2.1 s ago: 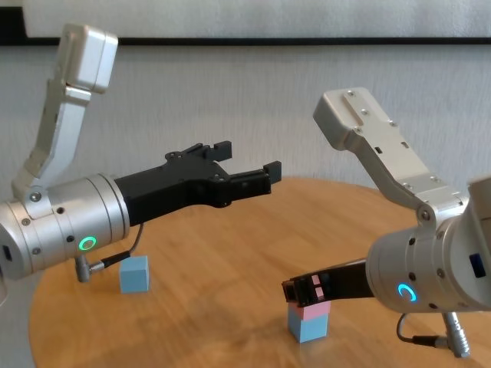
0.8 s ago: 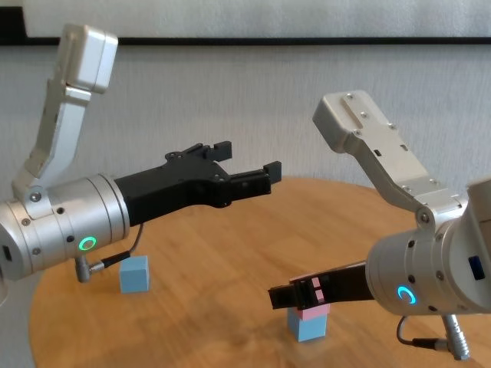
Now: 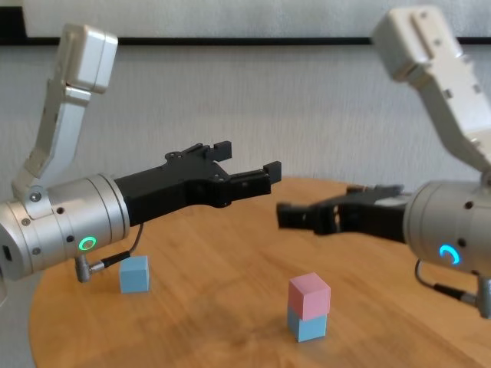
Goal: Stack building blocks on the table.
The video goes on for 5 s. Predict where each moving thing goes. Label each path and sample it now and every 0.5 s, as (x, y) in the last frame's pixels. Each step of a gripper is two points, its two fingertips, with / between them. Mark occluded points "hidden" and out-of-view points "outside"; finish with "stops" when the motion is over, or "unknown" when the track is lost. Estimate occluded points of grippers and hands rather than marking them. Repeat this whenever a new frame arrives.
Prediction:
robot's left gripper: (229, 141)/(275, 159) (229, 141)/(275, 159) (229, 141)/(275, 159) (229, 141)/(275, 159) (229, 141)/(275, 159) (229, 141)/(275, 159) (229, 141)/(275, 159) (229, 141)/(275, 159) (229, 141)/(275, 159) (224, 143)/(271, 159) (202, 163)/(254, 171)
robot's right gripper: (282, 212)/(346, 198) (307, 181)/(371, 165) (323, 169)/(387, 152) (330, 163)/(394, 147) (330, 158)/(394, 143) (329, 157)/(392, 143) (326, 155)/(389, 140) stops

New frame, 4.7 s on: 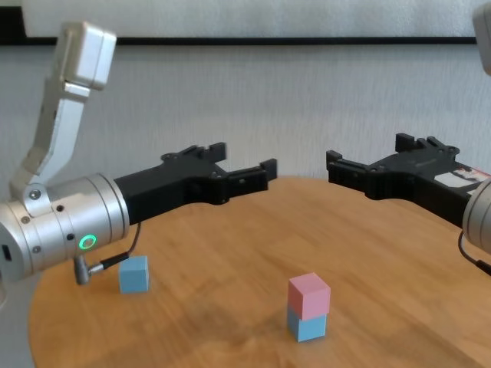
robot's left gripper: (218, 149)/(267, 161) (188, 177)/(242, 181) (160, 209)/(217, 211) (142, 230)/(198, 235) (125, 244)/(181, 253) (118, 251)/(172, 264) (116, 254)/(169, 267) (107, 255)/(161, 267) (102, 255)/(155, 267) (99, 252)/(151, 264) (99, 251)/(151, 262)

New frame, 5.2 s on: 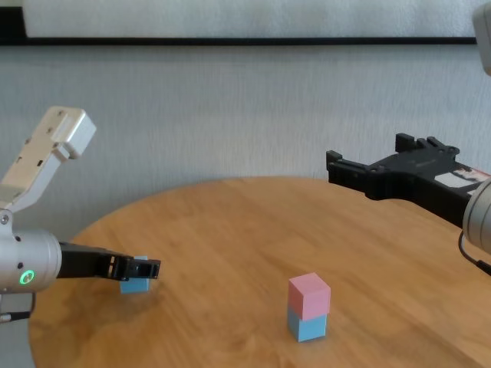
blue cube: (134, 274) (134, 274) (134, 274) (134, 274) (132, 274) (131, 273) (129, 272) (116, 277) (104, 271) (132, 248) (153, 233)
robot's left gripper: (100, 251)/(151, 262) (103, 252)/(153, 260) (105, 252)/(154, 259) (109, 253)/(151, 259) (115, 254)/(145, 258) (117, 254)/(143, 258) (116, 254)/(142, 258) (102, 255)/(129, 260) (102, 243)/(127, 250) (128, 221)/(150, 231) (151, 208)/(172, 220)

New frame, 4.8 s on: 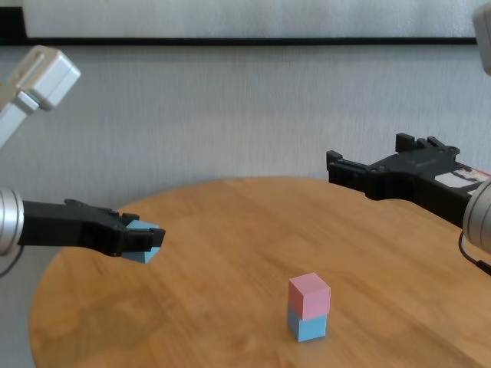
blue cube: (141, 241) (170, 221) (204, 227) (237, 233) (270, 238) (254, 221) (270, 230) (275, 221) (272, 230) (286, 242) (297, 256)
robot's left gripper: (140, 213)/(162, 225) (177, 201)/(197, 214) (220, 202)/(239, 218) (254, 208)/(272, 224) (269, 206)/(287, 222) (262, 198)/(278, 214) (272, 197)/(287, 213) (279, 192)/(295, 207) (280, 204)/(294, 219) (293, 218)/(306, 234) (305, 227)/(317, 244)

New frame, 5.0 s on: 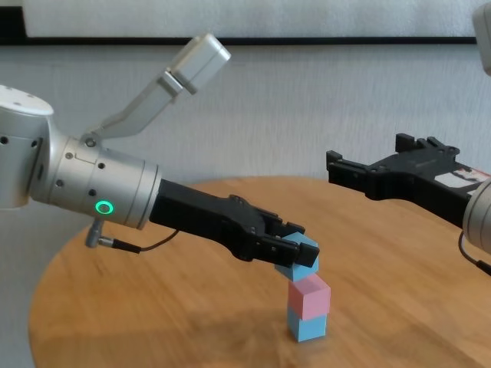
blue cube: (297, 256) (302, 254) (311, 254) (321, 263) (318, 270) (315, 275) (311, 274) stops
robot's left gripper: (305, 227)/(317, 244) (310, 227)/(322, 243) (320, 229)/(332, 245) (328, 236)/(340, 252) (327, 243)/(339, 260) (324, 248)/(335, 265) (321, 247)/(332, 264) stops

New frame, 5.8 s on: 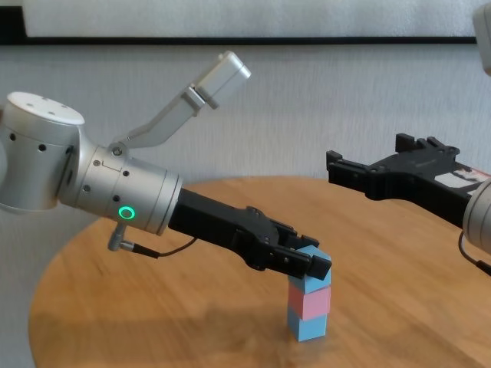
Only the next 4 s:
robot's left gripper: (320, 243)/(331, 260) (319, 242)/(333, 264) (312, 226)/(332, 255) (295, 204)/(319, 233) (276, 187)/(304, 215) (244, 169)/(279, 195) (211, 147)/(255, 172) (187, 125)/(236, 149) (174, 112)/(226, 134)
robot's right gripper: (325, 155)/(387, 140) (325, 155)/(387, 140) (325, 155)/(387, 140) (325, 155)/(387, 140) (327, 153)/(390, 138) (335, 135)/(402, 118) (333, 122)/(402, 104) (331, 121)/(401, 103) (336, 122)/(407, 103)

